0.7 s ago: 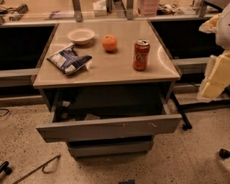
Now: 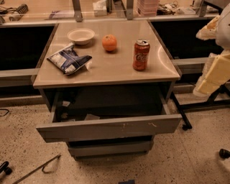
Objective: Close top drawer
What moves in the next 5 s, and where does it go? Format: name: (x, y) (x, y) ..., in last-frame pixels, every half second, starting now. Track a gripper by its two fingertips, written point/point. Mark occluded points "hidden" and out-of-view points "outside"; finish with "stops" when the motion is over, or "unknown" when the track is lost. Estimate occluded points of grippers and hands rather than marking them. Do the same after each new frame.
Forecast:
gray drawer: (109, 113) (109, 113) (109, 113) (109, 113) (109, 113) (109, 113) (109, 113) (109, 113) (109, 112) (109, 109) (108, 104)
robot gripper: (197, 36)/(196, 93) (185, 68)/(184, 90) (171, 93)/(170, 100) (158, 113)/(158, 115) (149, 126)/(150, 129) (144, 135)/(144, 138) (143, 135)/(144, 137) (141, 132)/(142, 135) (138, 127)/(139, 130) (136, 121)/(137, 125) (135, 115)/(135, 118)

